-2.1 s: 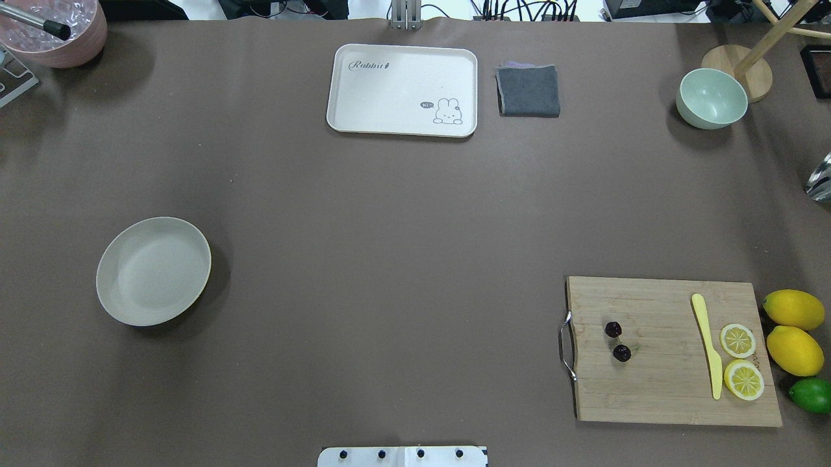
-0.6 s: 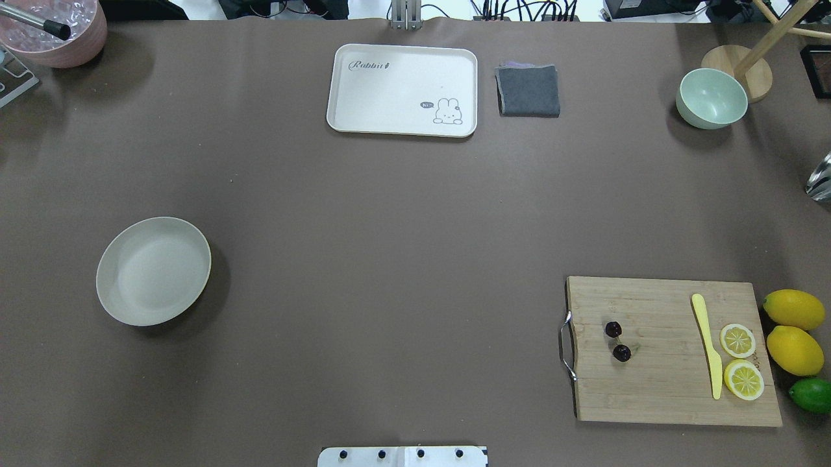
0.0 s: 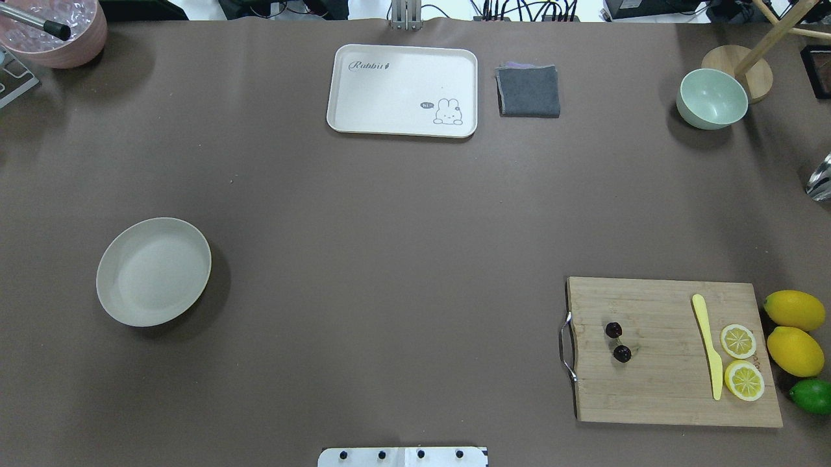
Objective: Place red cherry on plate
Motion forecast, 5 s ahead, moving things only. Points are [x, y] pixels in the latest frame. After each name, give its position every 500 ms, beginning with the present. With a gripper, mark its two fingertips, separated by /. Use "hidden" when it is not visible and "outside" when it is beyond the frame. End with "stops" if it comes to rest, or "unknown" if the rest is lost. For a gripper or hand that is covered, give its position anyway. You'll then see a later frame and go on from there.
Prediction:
round cream plate: [153, 271] [153, 271] [153, 271] [153, 271] [153, 271] [153, 271] [153, 271] [155, 271] [159, 274] [161, 284] [184, 250]
robot's left gripper: outside outside outside outside/[2, 215] [14, 224]/[45, 225] [51, 241]/[83, 241] [64, 248]/[96, 249] [96, 264]/[127, 265] [116, 273]/[130, 272] [118, 284]/[119, 284] [128, 260]/[129, 260]

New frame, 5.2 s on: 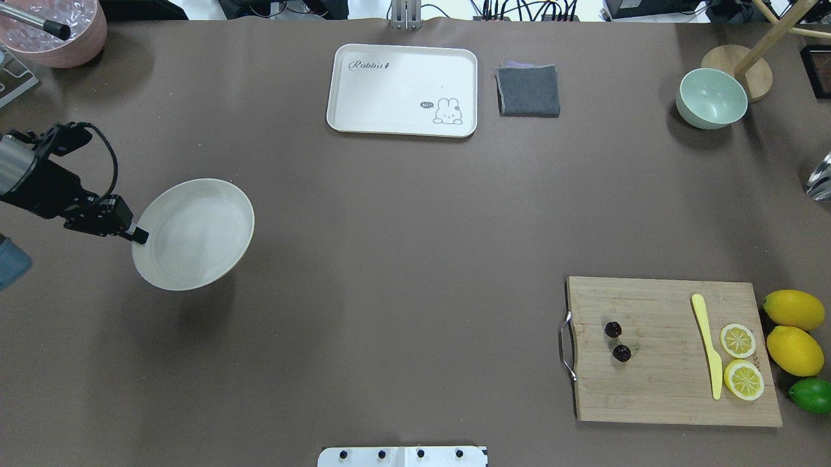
round cream plate: [193, 235] [279, 180] [358, 207] [389, 252] [396, 276] stops
robot's left gripper: [146, 238]/[148, 238] [219, 185]/[221, 184] [304, 213]/[306, 213] [337, 264]/[339, 263] [344, 281]/[346, 281] [333, 278]/[354, 276] [262, 242]/[306, 238] [50, 204]/[90, 200] outside outside outside

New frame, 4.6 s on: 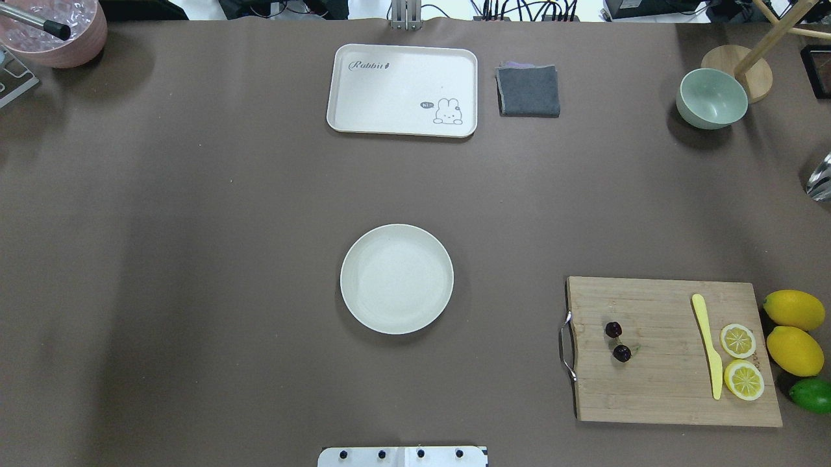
robot's right gripper: outside outside [744, 198]/[801, 180] [668, 216]/[723, 195] [672, 249]/[733, 231] [641, 294]/[706, 279] [619, 330]/[674, 315] [610, 337]/[657, 323] [605, 345]/[644, 333] [615, 342]/[627, 339] [616, 332]/[623, 330]

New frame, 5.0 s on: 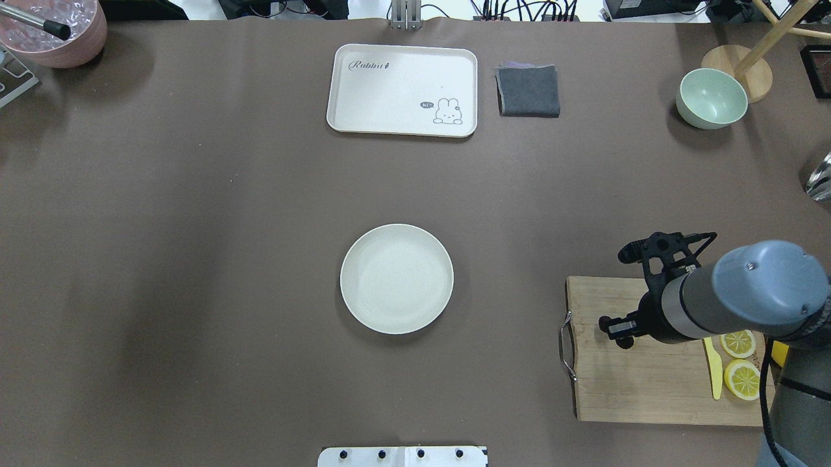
pair of dark red cherries: [615, 332] [619, 264] [566, 215] [497, 205] [452, 263] [406, 273] [395, 276] [392, 284] [395, 301] stops
robot's right gripper: [617, 330]/[625, 328] [625, 264]/[630, 263] [581, 201]/[587, 201] [496, 197]/[502, 197] [451, 256]/[456, 255] [408, 270]/[413, 270] [392, 272]/[396, 272] [389, 276]/[400, 275] [372, 266]/[424, 264] [445, 219]/[507, 217] [597, 160]/[659, 152]

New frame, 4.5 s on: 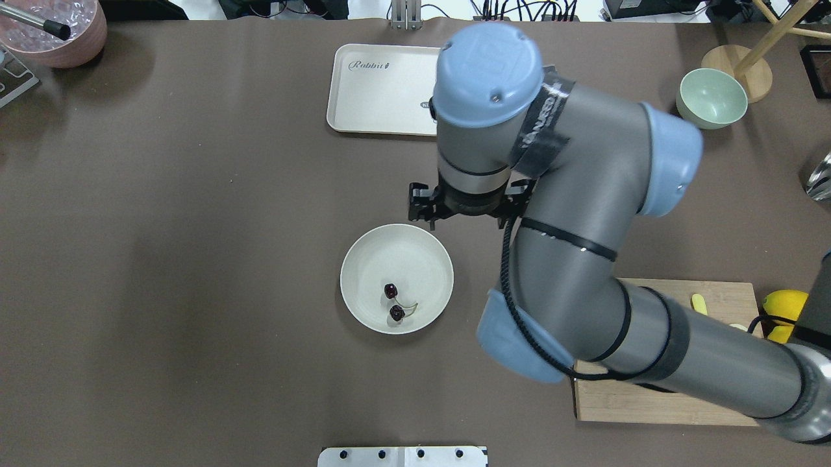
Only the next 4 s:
robot's right gripper: [437, 225]/[499, 222] [588, 162]/[650, 155] [738, 133]/[800, 123] outside outside outside outside stops

